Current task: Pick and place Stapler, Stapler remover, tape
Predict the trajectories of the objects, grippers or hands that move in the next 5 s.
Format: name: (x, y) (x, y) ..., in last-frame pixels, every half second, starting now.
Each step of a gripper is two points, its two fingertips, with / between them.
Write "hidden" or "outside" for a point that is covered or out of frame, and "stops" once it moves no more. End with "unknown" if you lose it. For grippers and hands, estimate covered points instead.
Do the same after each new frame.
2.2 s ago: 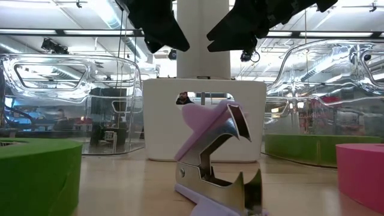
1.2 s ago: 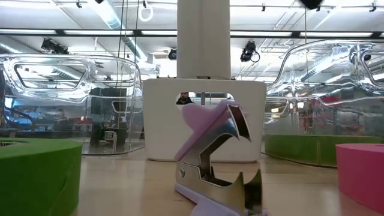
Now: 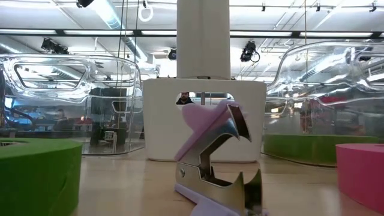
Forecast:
robot's left gripper: outside (111, 1)/outside (110, 2)/(110, 0) (108, 5)/(108, 3) (108, 5)/(108, 3) (108, 5)/(108, 3) (108, 5)/(108, 3) (108, 5)/(107, 4) (107, 7)/(107, 6) stops

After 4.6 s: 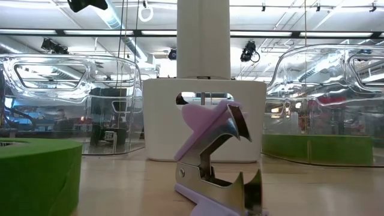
pink tape roll: hidden hidden hidden (379, 48) (336, 25) (302, 11) (303, 37) (316, 71) (316, 91) (316, 110) (316, 125)
robot's left gripper: (106, 9)/(106, 8) (106, 9)/(105, 8) (105, 9)/(105, 8) (105, 10)/(105, 9) (105, 10)/(105, 9) (104, 11)/(104, 10) (102, 14)/(102, 13) (103, 14)/(103, 13) (103, 14)/(103, 13) (103, 14)/(103, 13) (88, 26)/(87, 25)
robot's right gripper: outside outside outside outside outside (313, 15)/(306, 20) (304, 26)/(301, 32) (316, 61)/(313, 66) (314, 55)/(308, 70) (299, 39)/(292, 57) outside/(266, 1)

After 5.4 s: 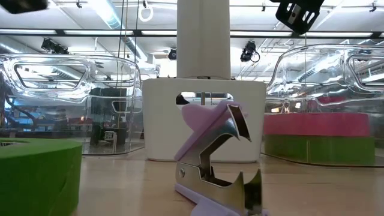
robot's right gripper: outside outside/(266, 3) outside/(266, 3) outside/(266, 3) outside/(266, 3) outside/(266, 3) outside/(263, 4) stops

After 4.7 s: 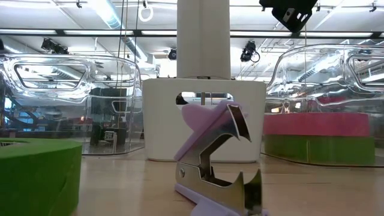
pink and white stapler: hidden hidden hidden hidden hidden (41, 22) (77, 56) (105, 87) (102, 103) (99, 118) (93, 123)
clear plastic bin: (71, 104) (71, 105) (72, 105) (73, 105) (75, 106) (75, 106) (79, 106) (81, 106) (76, 106) (71, 106) (67, 104)
robot's left gripper: outside outside outside outside outside (46, 31)/(43, 32) (99, 48)/(98, 49) (94, 90)/(94, 91) (85, 109)/(85, 113) (108, 92)/(111, 96) (102, 80)/(100, 80)
robot's right gripper: outside/(263, 4) outside/(263, 4) outside/(263, 4) outside/(261, 7) (268, 4)/(261, 22) outside/(255, 3) outside outside stops

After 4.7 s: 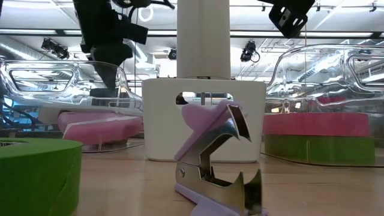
pink and white stapler: (98, 124) (90, 123) (83, 122) (83, 122) (97, 125) (102, 126) stops
green tape roll: (36, 178) (36, 178) (36, 178) (36, 178) (36, 178) (36, 178) (36, 178) (36, 178) (34, 177) (26, 176) (22, 172)
clear plastic bin: (70, 106) (66, 102) (62, 97) (62, 97) (65, 103) (68, 104) stops
robot's left gripper: (112, 89)/(114, 91) (77, 67)/(72, 63) (62, 44)/(54, 38) outside (33, 74)/(24, 73) (42, 72)/(34, 70) outside outside outside outside outside

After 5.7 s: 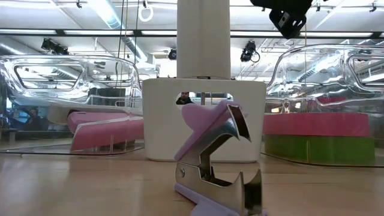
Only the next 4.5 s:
green tape roll: hidden (172, 5) (193, 13) (192, 14) (193, 14) (191, 14) (185, 18) (197, 26) (251, 43) (305, 61)
robot's left gripper: (101, 3)/outside (167, 21)/(170, 20) (181, 13)/(185, 13) (180, 14)/(184, 14) (179, 13)/(184, 14) (180, 13)/(185, 14) (178, 14)/(182, 15) (172, 15)/(179, 19) (149, 14)/(152, 20) (148, 14)/(151, 19)
robot's right gripper: outside/(253, 2) outside outside outside outside/(240, 15) outside/(235, 7) outside/(216, 18) (223, 13)/(222, 24) (272, 30)/(270, 41) (326, 31)/(325, 42)

